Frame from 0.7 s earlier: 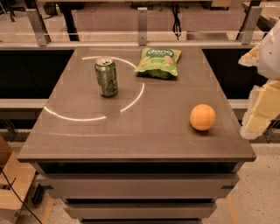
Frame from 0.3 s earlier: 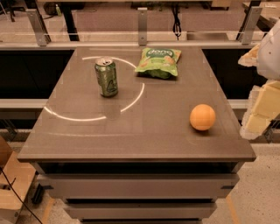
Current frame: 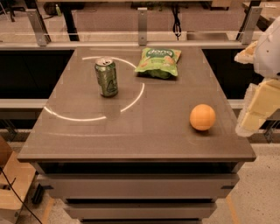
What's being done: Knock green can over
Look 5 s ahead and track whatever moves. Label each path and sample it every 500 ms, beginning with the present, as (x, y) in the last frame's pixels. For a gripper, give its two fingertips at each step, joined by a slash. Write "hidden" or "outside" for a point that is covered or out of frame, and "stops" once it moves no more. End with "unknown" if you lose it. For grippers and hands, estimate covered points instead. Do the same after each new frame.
robot gripper: (241, 132)/(236, 59) (213, 124)/(208, 55) (200, 123)/(198, 56) (190, 123)/(192, 60) (169, 118)/(177, 63) (150, 112)/(161, 62) (130, 105)/(144, 61) (131, 107)/(145, 64) (126, 108)/(139, 65) (117, 108)/(129, 65) (106, 105)/(115, 63)

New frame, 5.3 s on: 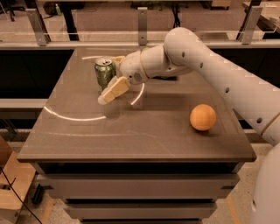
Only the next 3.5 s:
green can: (107, 77) (103, 78) (100, 79) (112, 76) (123, 73) (137, 78) (146, 81) (143, 86)
robot gripper: (101, 101)/(111, 59) (95, 93)/(106, 60) (92, 85)/(101, 61) (104, 84)/(110, 60) (117, 82)/(120, 58) (131, 90)/(131, 64) (142, 94)/(142, 68) (144, 106)/(144, 66)

